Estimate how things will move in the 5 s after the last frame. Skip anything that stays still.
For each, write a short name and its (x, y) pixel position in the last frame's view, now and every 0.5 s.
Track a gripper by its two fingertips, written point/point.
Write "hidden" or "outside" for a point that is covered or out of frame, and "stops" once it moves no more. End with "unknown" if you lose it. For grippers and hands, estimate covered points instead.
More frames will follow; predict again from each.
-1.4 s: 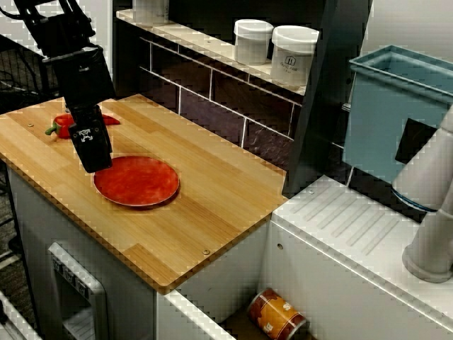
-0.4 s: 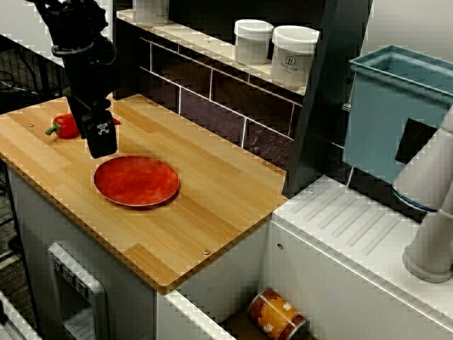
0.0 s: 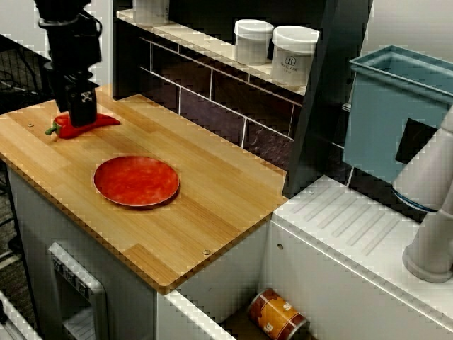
black robot gripper: (84, 124)/(64, 109) (87, 119)/(66, 105) (90, 113)/(69, 101) (87, 110)/(66, 99) (77, 119)/(57, 108) (81, 117)/(59, 105) (79, 114)/(57, 102) (85, 119)/(63, 107) (91, 124)/(68, 111) (88, 127)/(68, 116) (86, 130)/(69, 120)

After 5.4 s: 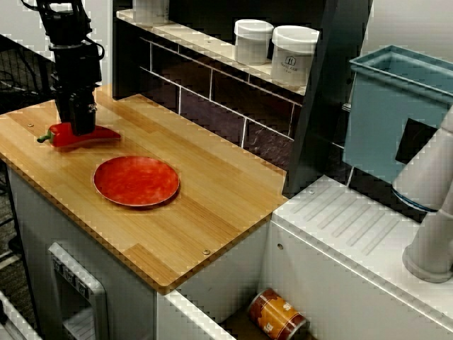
red chili pepper: (78, 135) (84, 140) (109, 151) (123, 159) (123, 163) (122, 168) (122, 174) stops
black robot gripper: (84, 132)/(69, 123) (90, 140)/(80, 130) (114, 151)/(107, 141) (129, 160)/(123, 149) (125, 161)/(117, 151) (119, 160)/(107, 152) (113, 159)/(98, 154) (124, 167)/(101, 148) (124, 153)/(103, 134) (126, 164)/(107, 146) (129, 172)/(111, 155)

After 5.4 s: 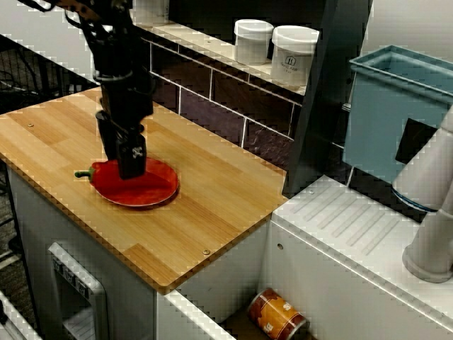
red chili pepper: (123, 176) (129, 179) (125, 177) (107, 161) (87, 127) (91, 115) (90, 122) (88, 127) (81, 131) (81, 135) (81, 135)
black robot gripper: (133, 176)/(115, 158) (142, 189)/(124, 166) (135, 185)/(121, 165) (117, 166)/(105, 153) (98, 135)/(87, 123) (101, 119)/(89, 108) (101, 117)/(85, 109) (102, 117)/(84, 110) (107, 122)/(87, 114) (98, 123)/(80, 117) (94, 125)/(85, 116)

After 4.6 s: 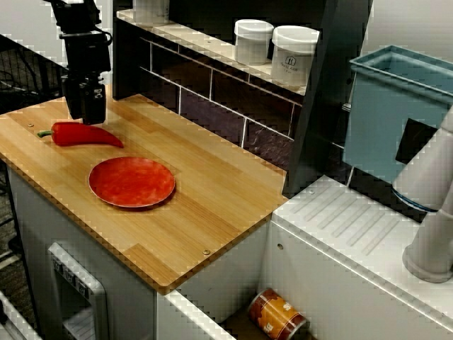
black robot gripper: (95, 123)/(78, 117) (94, 126)/(87, 116) (91, 125)/(89, 113) (87, 125)/(86, 113) (79, 123)/(80, 111) (80, 129)/(80, 116) (90, 138)/(86, 123) (94, 140)/(88, 126) (93, 137)/(88, 126) (94, 136)/(90, 127) (98, 139)/(96, 129)

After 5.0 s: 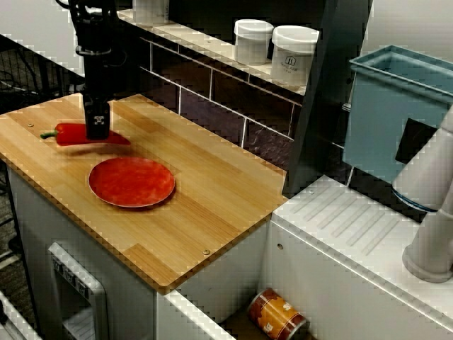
red chili pepper: (86, 135) (107, 139) (118, 158) (121, 159) (124, 161) (127, 162) stops
black robot gripper: (98, 139)/(96, 129) (119, 145)/(117, 134) (129, 166)/(127, 152) (129, 166)/(124, 150) (130, 165)/(122, 148) (130, 165)/(120, 146) (131, 164)/(120, 144) (133, 164)/(121, 143) (134, 163)/(122, 142) (137, 165)/(123, 146) (141, 169)/(126, 149)

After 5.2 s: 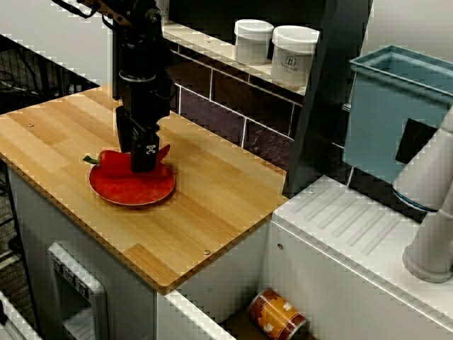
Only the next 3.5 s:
red chili pepper: (128, 161) (120, 154) (112, 146) (103, 137) (92, 124) (81, 112) (80, 118) (81, 127)
red plate: (132, 183) (124, 185) (117, 187) (111, 188) stops
black robot gripper: (144, 171)/(128, 151) (137, 166)/(126, 147) (131, 161)/(123, 143) (123, 154)/(119, 138) (114, 139)/(107, 125) (104, 124)/(96, 113) (104, 123)/(91, 113) (105, 125)/(88, 116)

